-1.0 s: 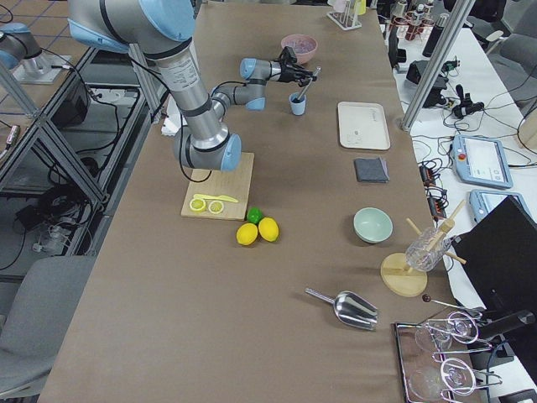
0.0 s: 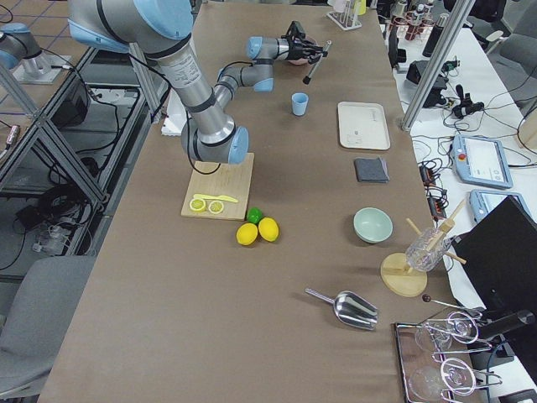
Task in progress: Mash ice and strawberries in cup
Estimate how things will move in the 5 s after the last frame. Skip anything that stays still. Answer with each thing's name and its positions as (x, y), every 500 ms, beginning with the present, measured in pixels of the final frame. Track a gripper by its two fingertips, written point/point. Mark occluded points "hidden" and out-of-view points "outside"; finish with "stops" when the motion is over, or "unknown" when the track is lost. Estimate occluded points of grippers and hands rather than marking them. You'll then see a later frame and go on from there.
steel muddler with black tip: (317, 62) (333, 74) (349, 86) (350, 109) (335, 143) (320, 177) (312, 195) (308, 204) (308, 209) (307, 211) (306, 213)
robot's left gripper: outside outside outside outside outside outside outside stops
robot's right gripper: (326, 50)/(328, 54) (347, 34)/(349, 38) (365, 56)/(368, 60) (373, 101)/(376, 107) (361, 146)/(362, 153) (337, 181)/(337, 187) (324, 201)/(325, 207) (325, 207)/(325, 213) (324, 211)/(324, 217) (321, 215)/(321, 220) (320, 216)/(320, 222)

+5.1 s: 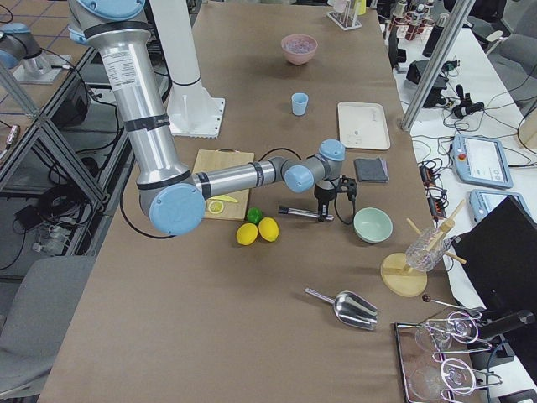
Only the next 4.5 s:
robot's left gripper: outside/(329, 1) outside/(329, 1) outside/(330, 1) outside outside outside outside outside outside/(315, 2) (316, 0)/(314, 7)
robot's right gripper: (321, 215)/(321, 221) (325, 206)/(325, 219) (341, 194)/(342, 212) (352, 207)/(356, 229) (332, 245)/(331, 274) (315, 247)/(310, 279) (309, 256)/(305, 288) (305, 259)/(301, 291) (300, 264)/(295, 296) (300, 265)/(295, 296)

